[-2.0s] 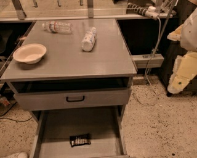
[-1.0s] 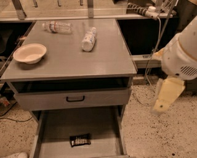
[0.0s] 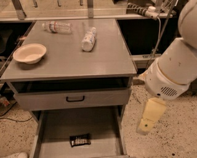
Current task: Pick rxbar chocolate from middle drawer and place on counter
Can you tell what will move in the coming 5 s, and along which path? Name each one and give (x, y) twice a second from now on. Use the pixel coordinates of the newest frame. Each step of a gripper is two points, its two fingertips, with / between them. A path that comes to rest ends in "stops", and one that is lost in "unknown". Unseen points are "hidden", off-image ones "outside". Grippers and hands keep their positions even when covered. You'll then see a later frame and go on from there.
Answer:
robot gripper with yellow fingers: (142, 133)/(139, 77) (121, 145)/(121, 92) (100, 157)/(104, 107) (99, 156)/(105, 107) (94, 154)/(102, 110) (90, 148)/(99, 111) (90, 146)/(99, 112) (87, 147)/(97, 114) (84, 147)/(94, 116) (84, 149)/(92, 118) (83, 150)/(90, 119)

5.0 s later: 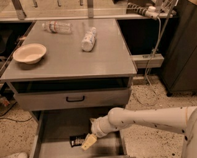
robot gripper with yellow fingers: (83, 150)/(90, 119) (83, 150)/(90, 120) (82, 151)/(88, 120) (81, 150)/(87, 120) (82, 152)/(88, 122) (80, 154)/(86, 124) (79, 155)/(85, 126) (78, 150)/(82, 130) (78, 144)/(81, 134) (79, 141)/(80, 136) (79, 138)/(80, 136)

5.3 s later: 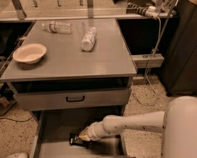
black rxbar chocolate bar: (79, 141) (81, 139) (83, 136) (86, 132) (88, 124) (93, 123) (100, 119) (102, 116) (105, 108) (107, 98) (107, 89)
robot gripper with yellow fingers: (79, 137)/(80, 135) (81, 135)/(82, 133) (83, 133)/(83, 131) (85, 128)/(86, 127) (87, 120)/(87, 119) (92, 118)/(93, 117) (99, 114)/(100, 113) (101, 112)/(102, 110) (103, 105)/(104, 103) (105, 95)/(105, 93) (105, 85)/(106, 83)

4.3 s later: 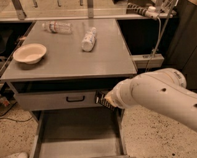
black rxbar chocolate bar: (106, 101) (107, 92) (106, 83) (105, 73) (101, 64) (96, 58) (95, 56) (86, 53) (79, 54) (75, 59) (73, 62)
robot gripper with yellow fingers: (105, 98)/(105, 97) (105, 88)/(105, 87) (104, 79)/(105, 77) (103, 69)/(104, 67) (99, 59)/(100, 58) (95, 53)/(95, 52) (93, 51)/(94, 50) (85, 48)/(86, 46) (79, 49)/(80, 48) (76, 54)/(76, 52) (74, 57)/(75, 56)

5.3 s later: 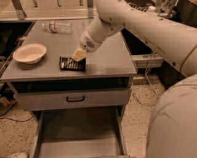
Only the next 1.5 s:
robot gripper with yellow fingers: (74, 59)/(74, 57) (73, 59)/(74, 57) (73, 59)/(74, 57) (72, 67)/(77, 48)

